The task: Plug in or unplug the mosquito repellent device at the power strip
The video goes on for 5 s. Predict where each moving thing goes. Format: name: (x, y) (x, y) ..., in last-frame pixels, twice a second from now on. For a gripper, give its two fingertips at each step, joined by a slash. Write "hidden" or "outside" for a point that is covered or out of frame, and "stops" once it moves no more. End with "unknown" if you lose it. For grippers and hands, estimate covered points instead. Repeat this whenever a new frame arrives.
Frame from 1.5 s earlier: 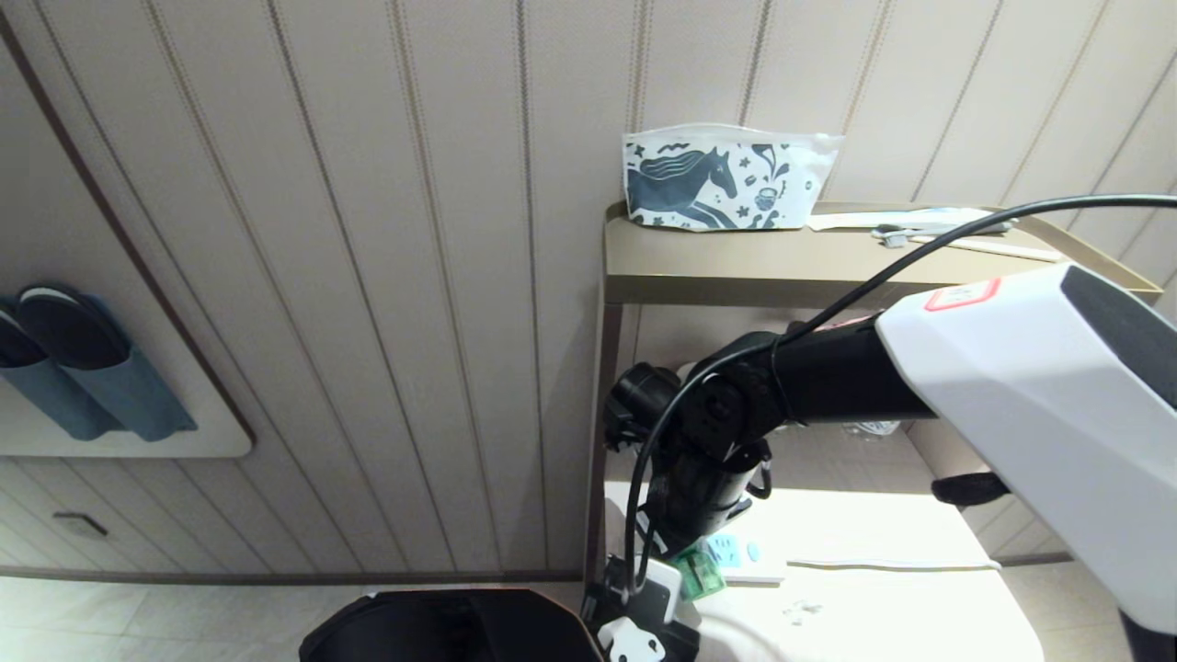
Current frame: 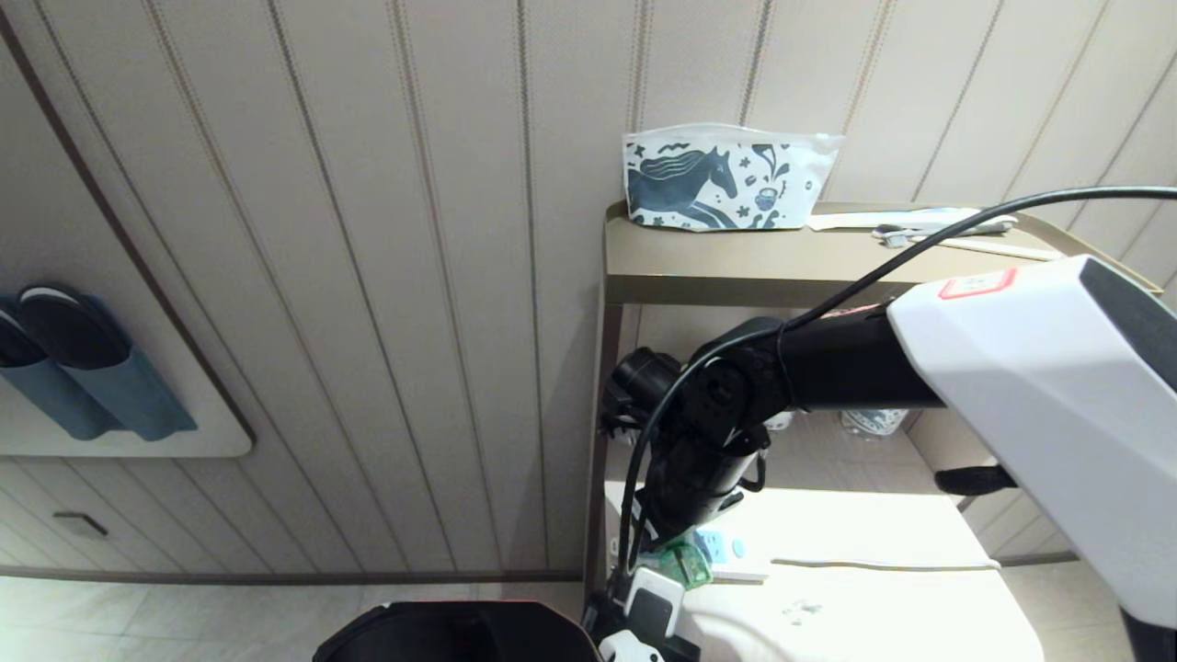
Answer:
green and white mosquito repellent device: (677, 537) (678, 538) (679, 539) (682, 533) (691, 522) (713, 517) (760, 536) (823, 571) (852, 587) (864, 593) (876, 599)
left gripper: (638, 563)/(653, 566) (642, 563)/(657, 566) (647, 563)/(661, 566) (646, 564)/(661, 568) (578, 552)/(593, 556) (464, 522)/(478, 526) (318, 486)/(331, 491) (162, 453)/(173, 459) outside outside outside
right gripper: (649, 546)/(666, 504) (649, 546)/(666, 504) (649, 546)/(666, 504) (651, 539)/(669, 496) (657, 525)/(676, 482) (673, 516)/(695, 474) (711, 530)/(739, 486) (764, 557)/(796, 512) (789, 571)/(821, 524) (799, 577)/(830, 529) (810, 584)/(839, 534)

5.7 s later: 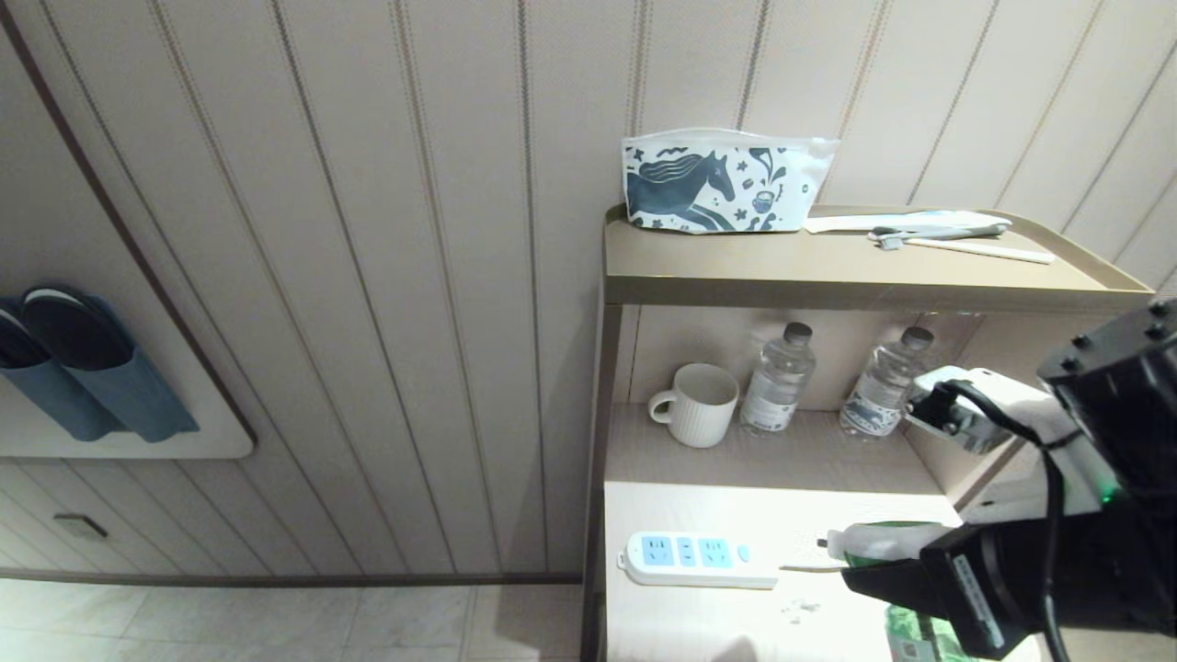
green and white mosquito repellent device: (910, 594) (936, 587) (997, 544) (1074, 483) (1119, 452) (1127, 449) (1128, 446) (1132, 442) (1144, 419) stops
white power strip with blue sockets: (701, 561) (701, 561) (701, 561) (701, 561) (701, 561) (701, 561) (703, 555) (709, 540) (725, 502) (735, 476) (745, 454)
right gripper: (844, 577)/(872, 528) (869, 568)/(894, 522) (933, 520)/(961, 481) (1018, 454)/(1052, 421) (1068, 419)/(1104, 390) (1077, 415)/(1114, 385) (1078, 412)/(1115, 382) (1084, 407)/(1121, 375) (1100, 383)/(1137, 353) (1099, 391)/(1139, 361) (1104, 391)/(1145, 363)

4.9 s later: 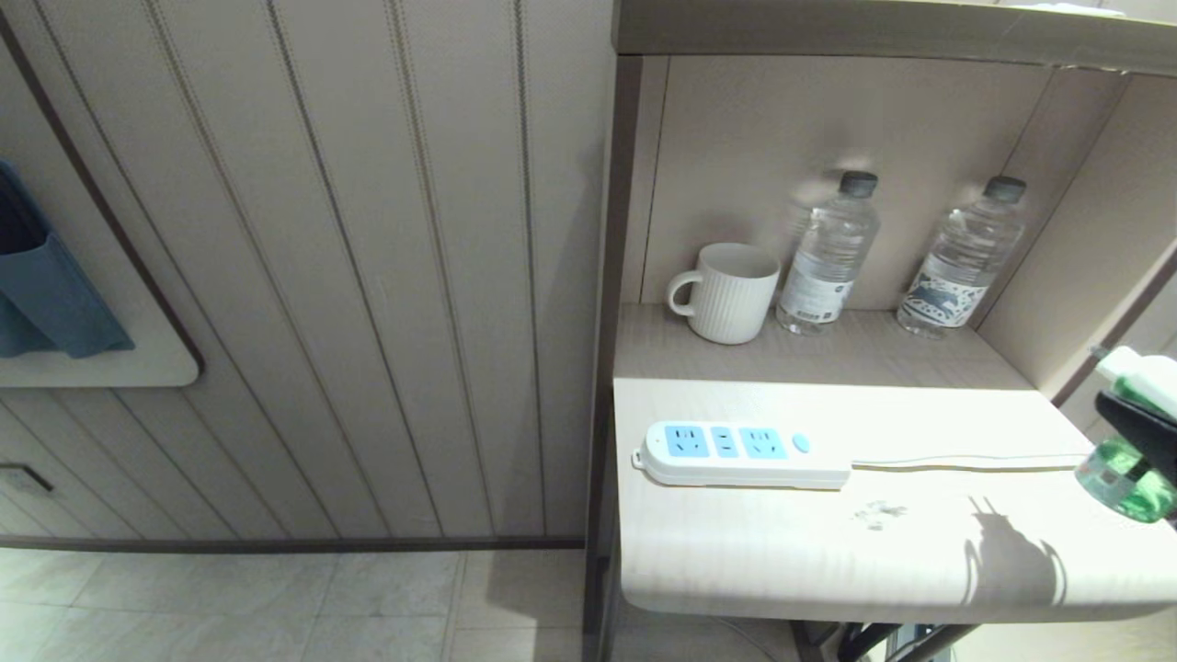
green and white mosquito repellent device: (1140, 432) (1156, 380) (1115, 344) (1069, 339) (1010, 348) (980, 368) stops
right gripper: (1098, 399)/(1140, 368) (1137, 342)/(1175, 334) (1081, 318)/(1149, 316) (1030, 319)/(1100, 317) (974, 323)/(1040, 323) (946, 340)/(1010, 341) (939, 340)/(1012, 342) (937, 333)/(1038, 337) (1012, 297)/(1109, 309) (1111, 276)/(1175, 291) outside

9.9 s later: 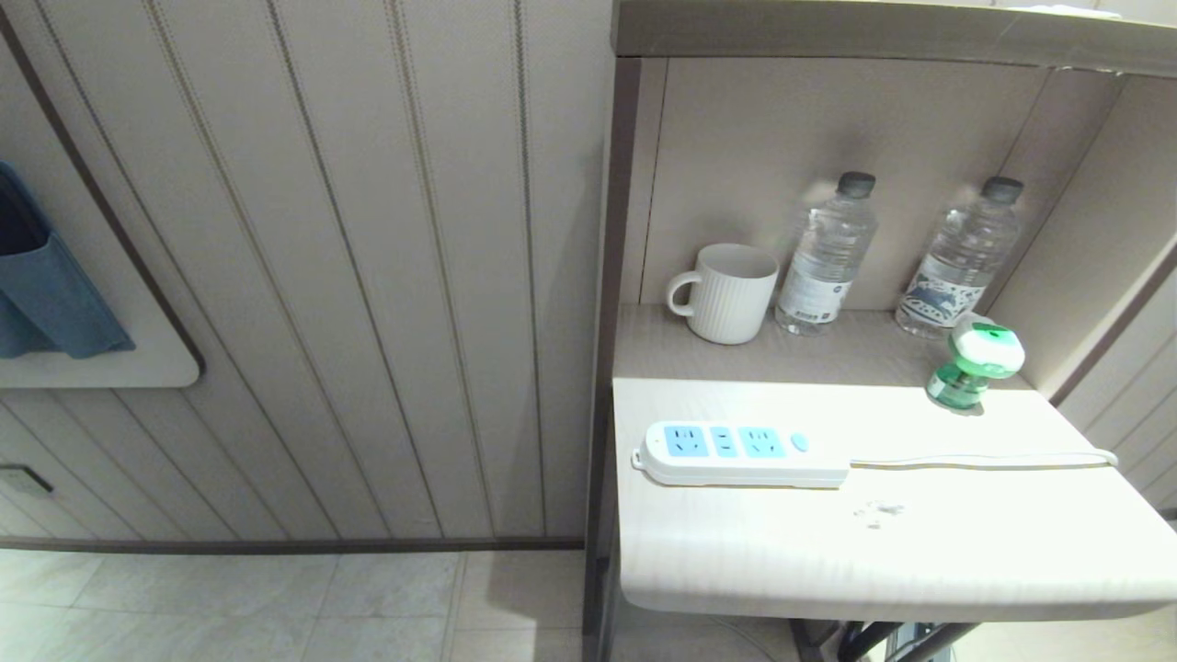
right gripper: outside outside (1050, 364)/(1175, 379) (999, 339)/(1118, 359) (948, 314)/(1061, 339) (920, 317)/(1034, 336) (904, 320)/(1018, 337) (901, 322)/(1014, 338) (898, 325)/(1010, 340) (916, 327)/(987, 337) (923, 324)/(991, 333)

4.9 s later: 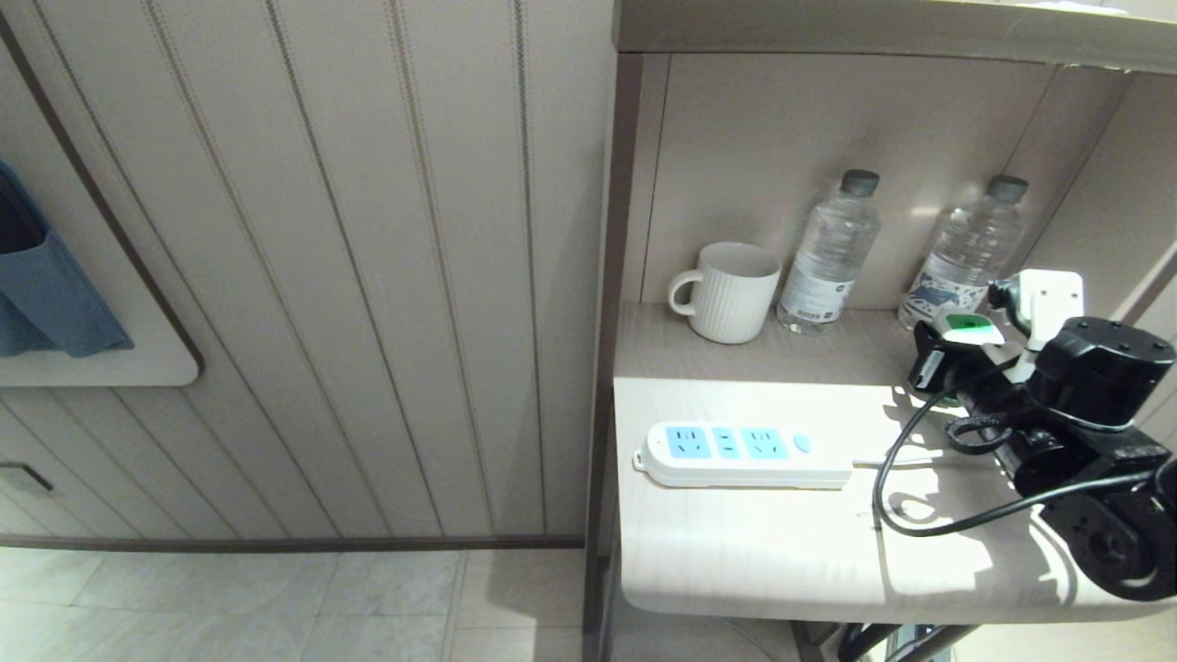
green and white mosquito repellent device: (958, 357) (977, 350) (1002, 342) (985, 351) (972, 358) (964, 361) stops
right gripper: (918, 326)/(986, 335) (937, 319)/(1005, 329) (958, 314)/(1028, 327) (943, 321)/(1012, 334) (931, 326)/(999, 338) (923, 327)/(991, 338) (913, 325)/(996, 339) (909, 322)/(1012, 340) (898, 326)/(1007, 341) (891, 325)/(1002, 340) (900, 324)/(989, 338)

